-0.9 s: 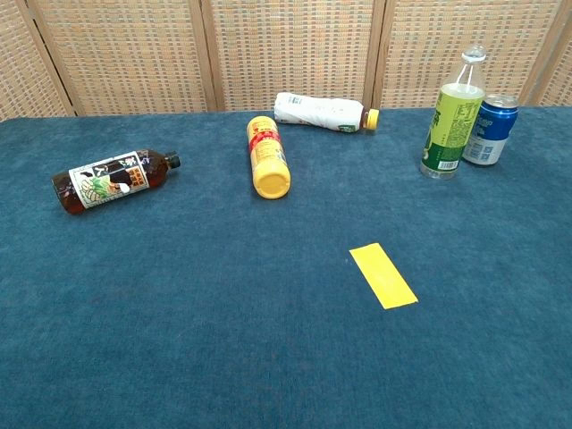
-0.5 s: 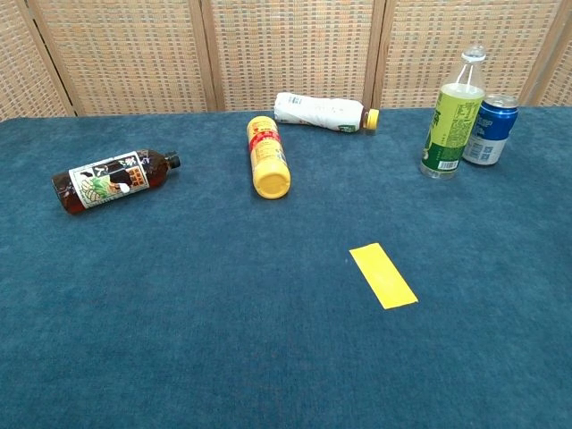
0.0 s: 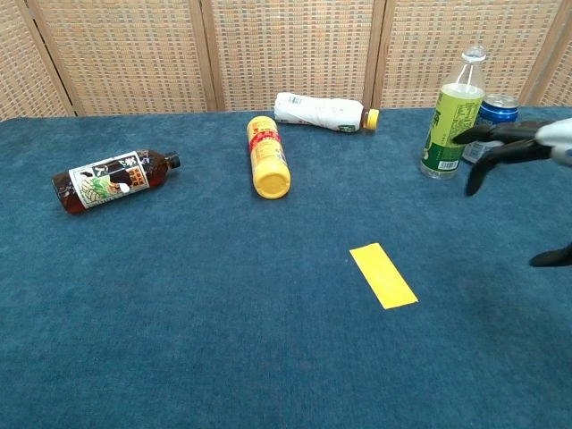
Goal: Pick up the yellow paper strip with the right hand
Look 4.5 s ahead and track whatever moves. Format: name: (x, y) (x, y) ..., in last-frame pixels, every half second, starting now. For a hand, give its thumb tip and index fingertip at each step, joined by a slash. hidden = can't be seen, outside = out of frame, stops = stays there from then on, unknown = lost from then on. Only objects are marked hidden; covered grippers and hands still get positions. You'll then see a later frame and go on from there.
yellow paper strip: (383, 275) (383, 275) (383, 275) (383, 275) (383, 274) (383, 274) (381, 272) (379, 270) (365, 225) (312, 158)
five-fingered robot hand: (532, 262)/(469, 193) (410, 304)/(365, 255) (399, 310)/(359, 265) (385, 262)/(354, 218) (391, 276)/(361, 232) (399, 308)/(369, 266) (394, 298)/(374, 264) (389, 282)/(381, 270) (359, 210)/(355, 204) (316, 133)/(312, 123)

